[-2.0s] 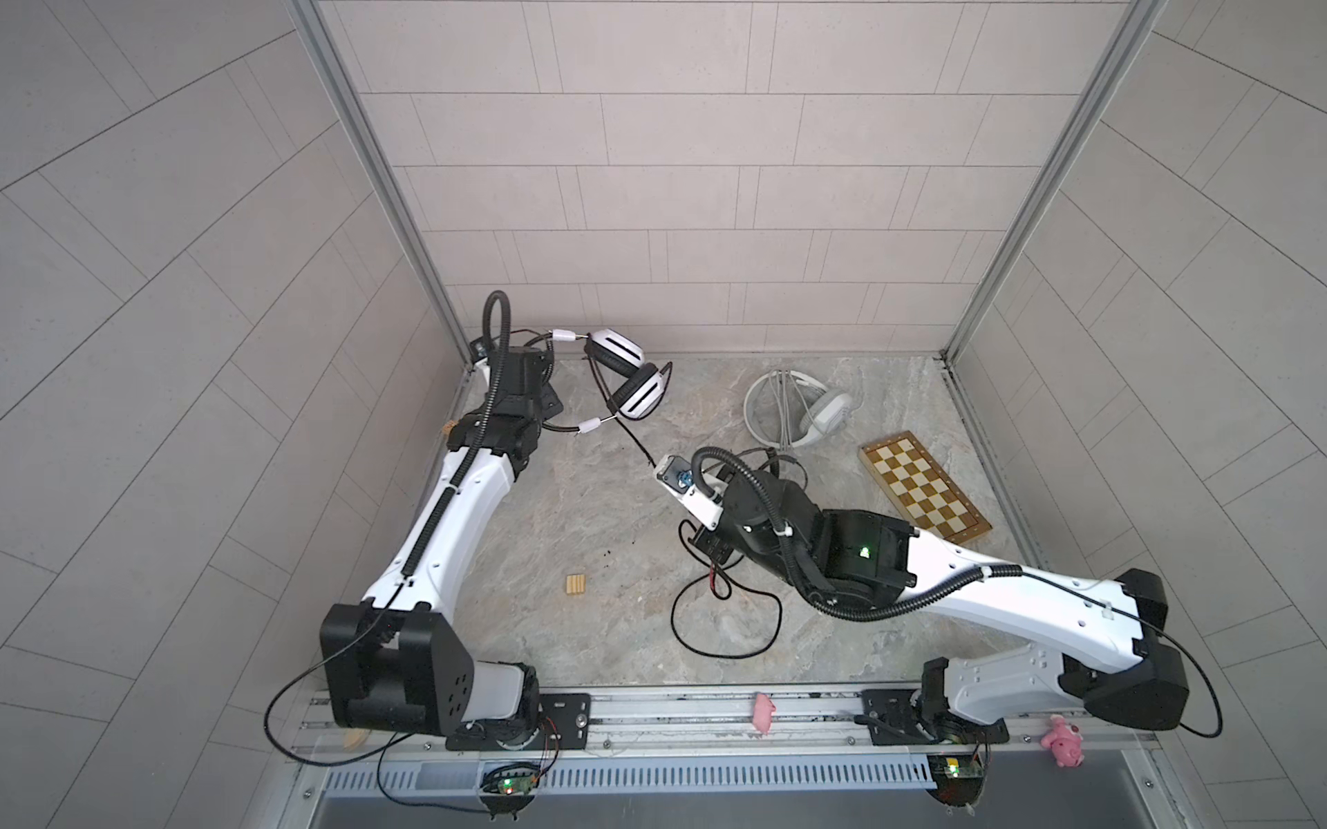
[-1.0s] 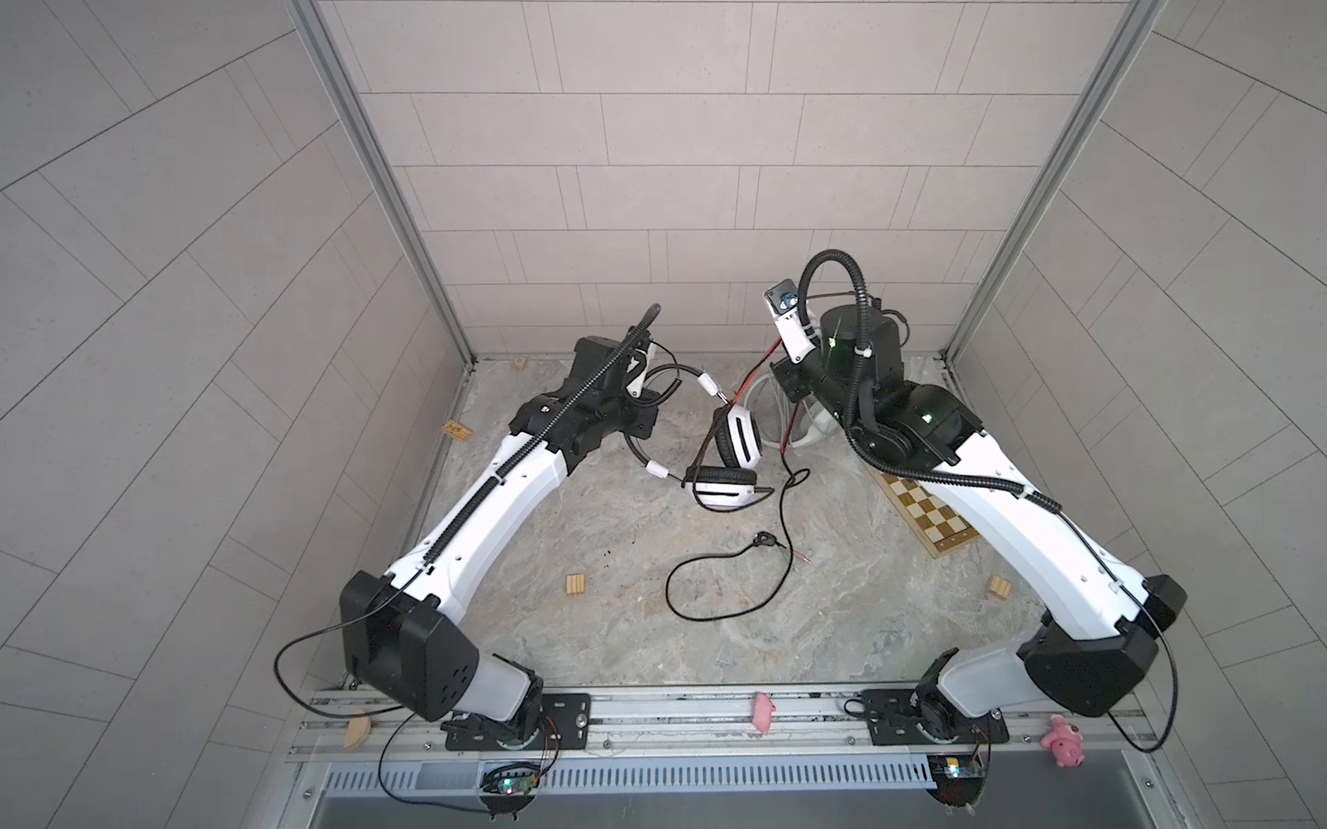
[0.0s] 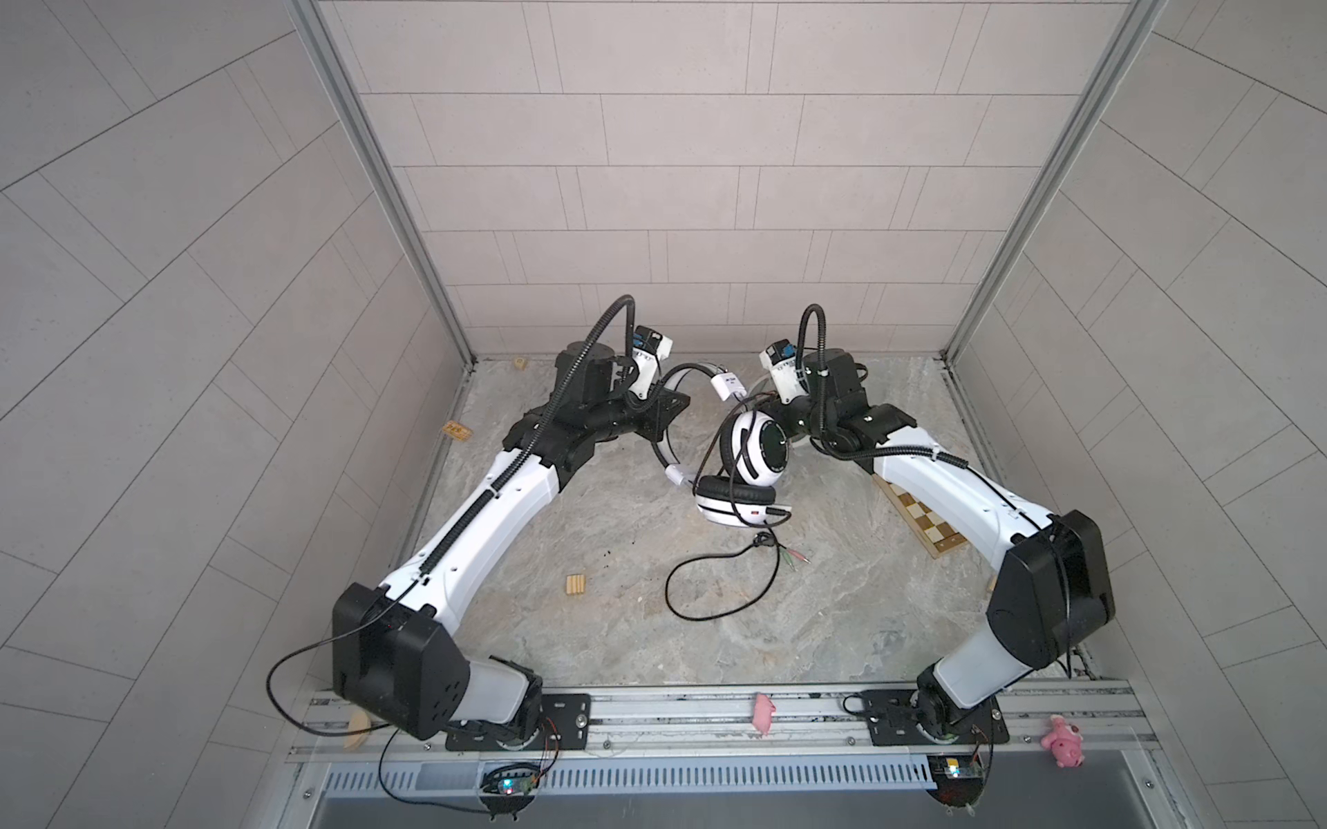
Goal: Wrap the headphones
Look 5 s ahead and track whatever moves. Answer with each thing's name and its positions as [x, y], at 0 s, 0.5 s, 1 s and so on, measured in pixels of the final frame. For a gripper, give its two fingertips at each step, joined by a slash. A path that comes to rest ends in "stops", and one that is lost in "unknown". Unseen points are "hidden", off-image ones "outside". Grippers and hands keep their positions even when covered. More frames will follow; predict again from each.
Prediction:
black and white wired headphones: [738, 460] [734, 454] [730, 448] [680, 388] [605, 350] [566, 346] [580, 355] [632, 392] [692, 436] [716, 475] [728, 486]
left gripper: [682, 396]/[682, 408] [690, 385]/[690, 398] [688, 379]/[688, 392] [632, 354]/[634, 367] [545, 365]/[554, 373] [504, 375]/[514, 381] [509, 384]/[519, 388] [565, 394]/[575, 399] [630, 405]/[640, 412] [660, 420]/[667, 431] [676, 414]/[680, 424]
right gripper: [757, 406]/[761, 398] [763, 435]/[767, 427] [755, 470]/[757, 460] [711, 495]/[715, 487] [703, 514]/[709, 506] [707, 508]/[715, 502] [686, 504]/[695, 498] [708, 484]/[715, 477] [741, 459]/[747, 451] [773, 417]/[780, 409] [772, 400]/[778, 391]

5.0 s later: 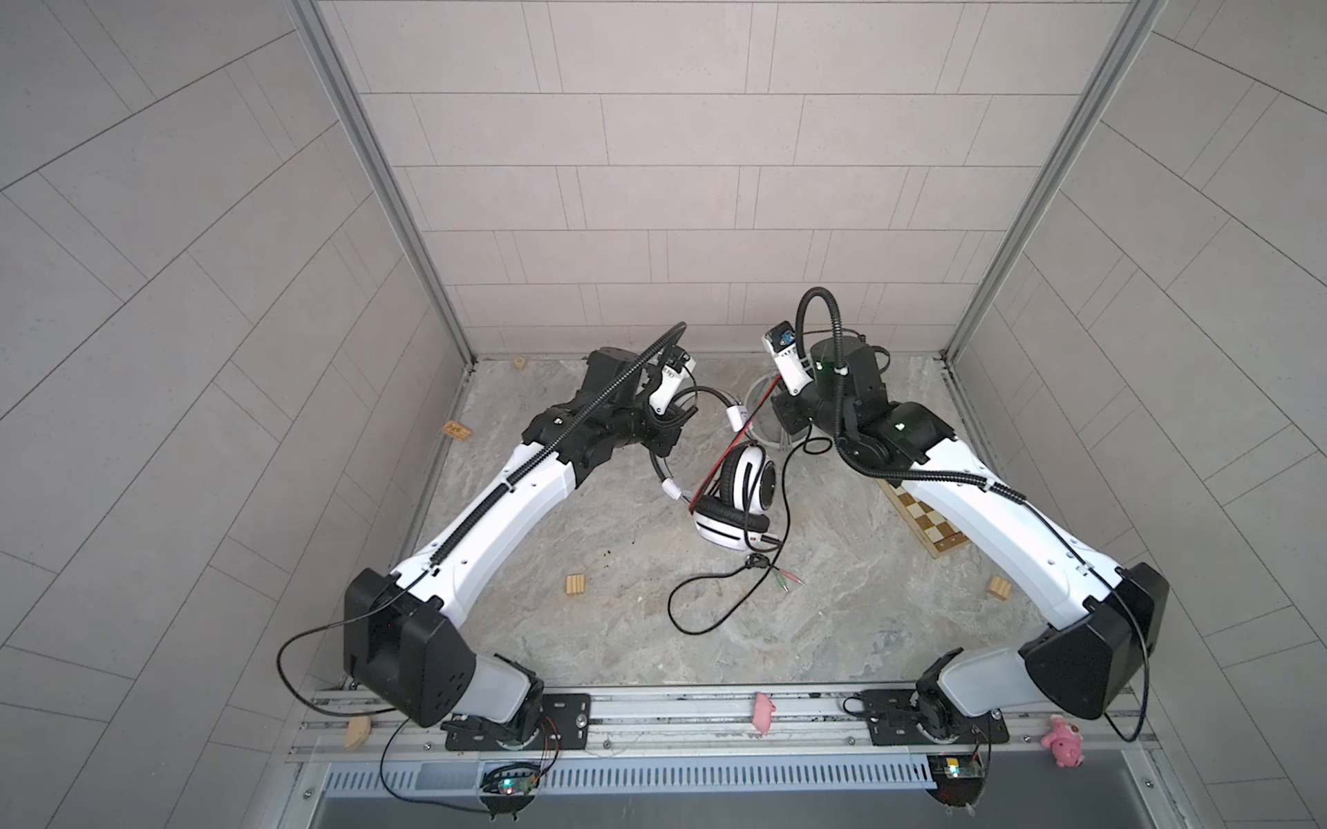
black and white wired headphones: [728, 487] [727, 468] [726, 450] [709, 427] [657, 383] [636, 366] [600, 348] [581, 362] [592, 377] [643, 402] [678, 427]
left gripper: [676, 414]/[680, 425] [677, 400]/[679, 413] [684, 385]/[684, 398] [674, 369]/[674, 381] [616, 346]/[620, 359] [583, 345]/[590, 355] [530, 368]/[540, 375] [508, 386]/[518, 390] [513, 392]/[525, 396] [563, 394]/[575, 398] [607, 405]/[617, 411]
right gripper: [773, 398]/[780, 390] [757, 423]/[763, 415] [759, 439]/[763, 431] [736, 473]/[738, 462] [695, 483]/[699, 475] [700, 498]/[706, 490] [691, 521]/[700, 513] [685, 537]/[693, 531] [695, 532]/[703, 526] [726, 482]/[732, 474] [745, 454]/[751, 445]

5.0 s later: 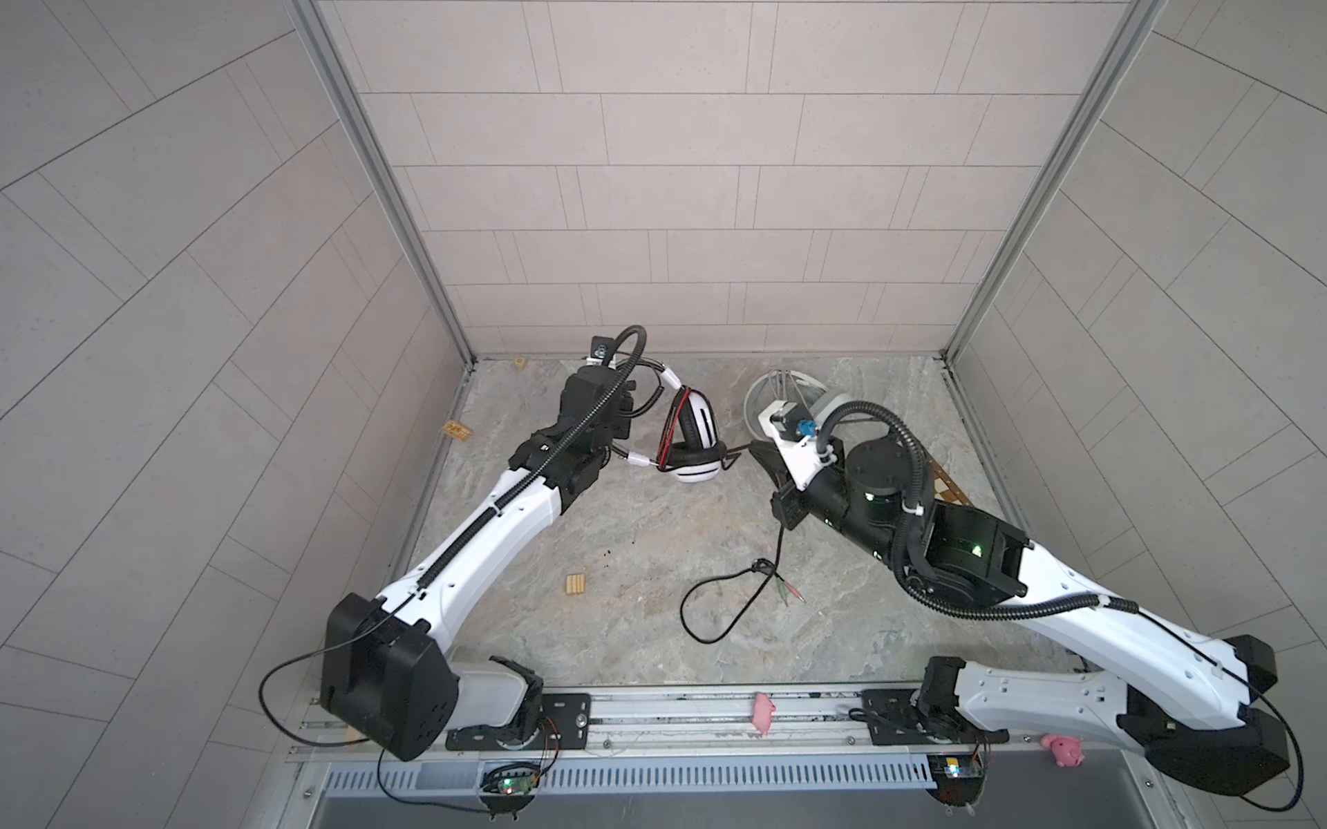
black and white wired headphones: [680, 429] [709, 468] [724, 482] [728, 480] [729, 471] [722, 444] [699, 419] [659, 382] [613, 363] [589, 370] [598, 383]
left gripper: [610, 406]/[620, 412] [651, 421]/[659, 431] [670, 419]/[674, 429] [673, 411]/[676, 422] [676, 402]/[678, 414] [675, 381]/[675, 393] [654, 368]/[656, 380] [603, 359]/[608, 369] [551, 382]/[560, 388] [525, 397]/[535, 403] [528, 400]/[539, 406]
right gripper: [746, 452]/[753, 444] [751, 410]/[757, 402] [787, 400]/[793, 392] [779, 421]/[785, 412] [759, 433]/[765, 425] [758, 456]/[762, 447] [737, 482]/[739, 473] [697, 502]/[702, 494] [690, 526]/[698, 518] [680, 537]/[688, 531] [694, 529]/[703, 523]

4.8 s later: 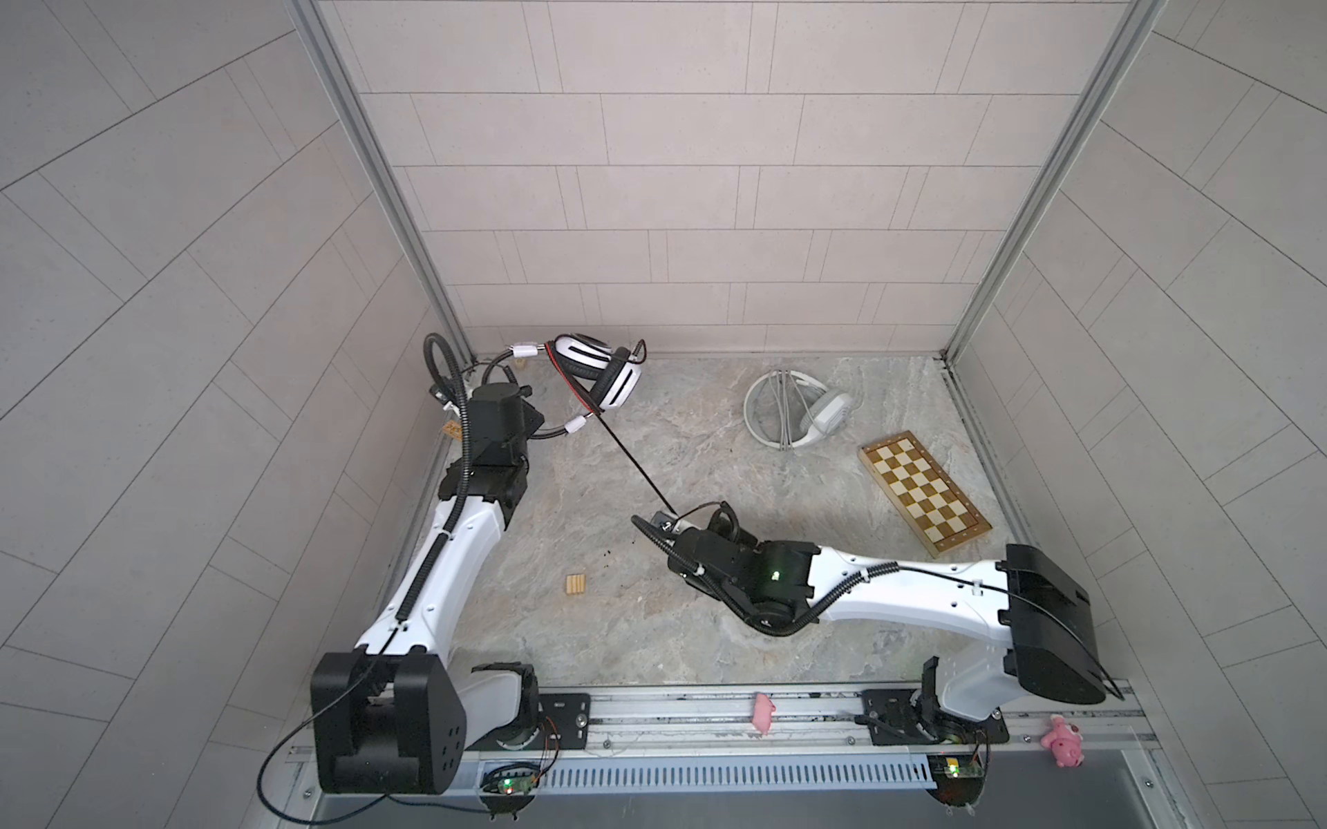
black and white wired headphones: [583, 377] [621, 391] [661, 411] [697, 444] [721, 483] [736, 513] [740, 518] [739, 523] [738, 507] [720, 471] [675, 417]
left gripper: [516, 402]/[527, 408] [546, 398]/[558, 402] [586, 401]/[597, 406] [630, 413]/[641, 421] [669, 433]/[676, 443] [691, 446]/[697, 456] [695, 446]/[701, 456] [690, 451]/[696, 461] [681, 430]/[686, 441] [652, 409]/[658, 419] [592, 396]/[602, 403]
right gripper: [680, 535]/[688, 528] [716, 521]/[724, 515] [750, 511]/[757, 504] [776, 500]/[782, 492] [808, 471]/[814, 463] [805, 473]/[811, 464] [796, 475]/[802, 466] [779, 481]/[785, 473] [764, 504]/[767, 495] [744, 523]/[747, 513] [717, 531]/[722, 523]

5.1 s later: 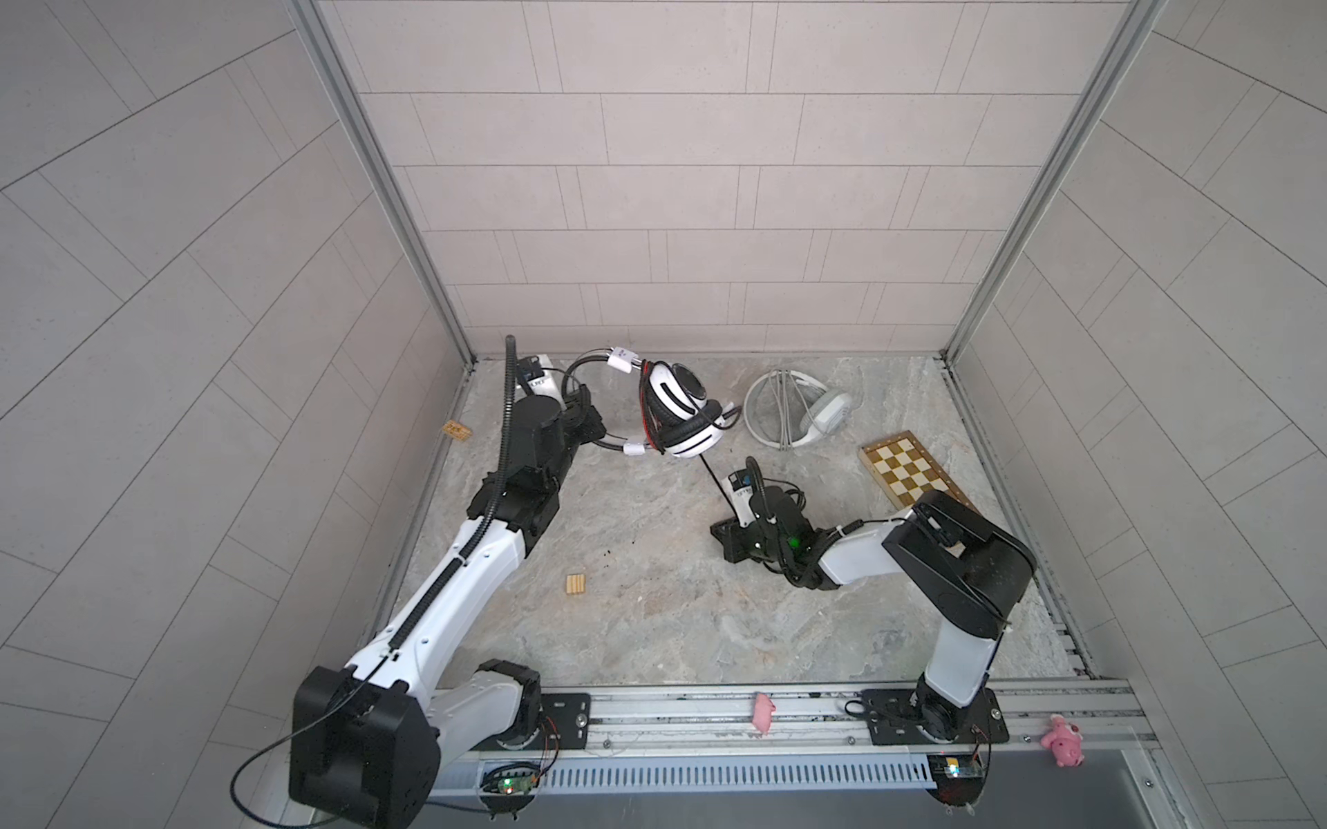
black and white wired headphones: [666, 406] [601, 400] [595, 392] [656, 420] [717, 448] [744, 474] [752, 483] [748, 462] [742, 453] [734, 439] [709, 429]
left gripper: [581, 394]/[591, 400] [533, 427]/[545, 431] [533, 425]/[545, 429] [592, 422]/[603, 427] [651, 419]/[661, 425] [684, 426]/[690, 435] [698, 426]/[701, 438] [709, 412]/[709, 422] [707, 407]/[707, 418] [692, 395]/[694, 405] [644, 403]/[651, 412]
right gripper: [711, 533]/[717, 524] [701, 545]/[709, 539] [695, 545]/[703, 539] [719, 502]/[727, 494] [744, 458]/[751, 450] [771, 437]/[777, 429] [786, 441]/[793, 433] [779, 447]/[783, 439] [773, 474]/[775, 463] [775, 490]/[780, 478] [790, 525]/[805, 512]

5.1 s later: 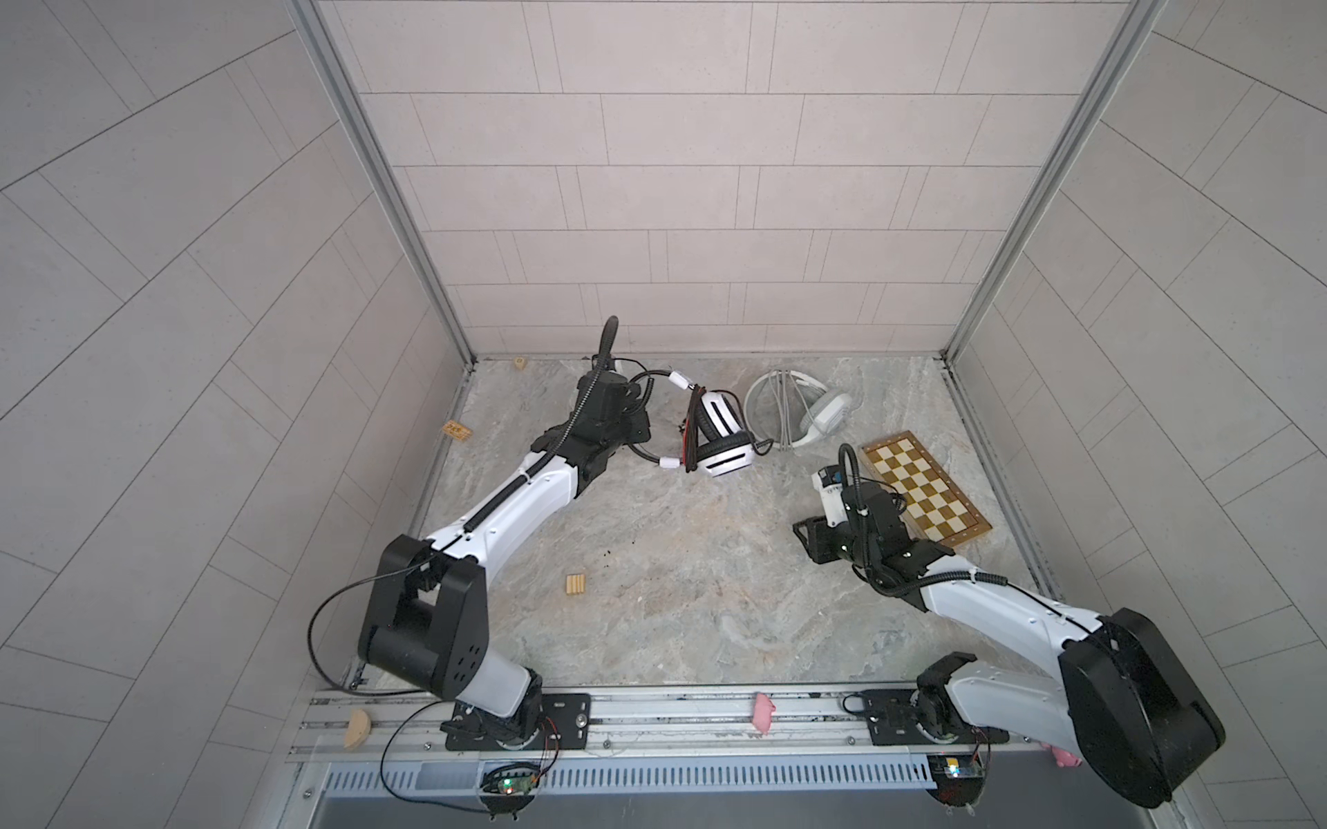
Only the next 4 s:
black and white wired headphones: [703, 427] [700, 438] [667, 419] [635, 410] [611, 416] stops
left gripper: [632, 406]/[641, 414] [632, 418]/[641, 426] [602, 409]/[613, 414] [570, 407]/[583, 411] [545, 414]/[559, 420] [528, 399]/[564, 409] [504, 520]/[547, 518] [498, 512]/[545, 510] [500, 493]/[576, 487]
right gripper: [794, 533]/[811, 520] [801, 523]/[822, 514] [805, 518]/[829, 511] [807, 515]/[832, 509] [809, 514]/[833, 508] [818, 512]/[847, 506] [871, 477]/[912, 475] [869, 493]/[939, 499] [854, 483]/[929, 491]

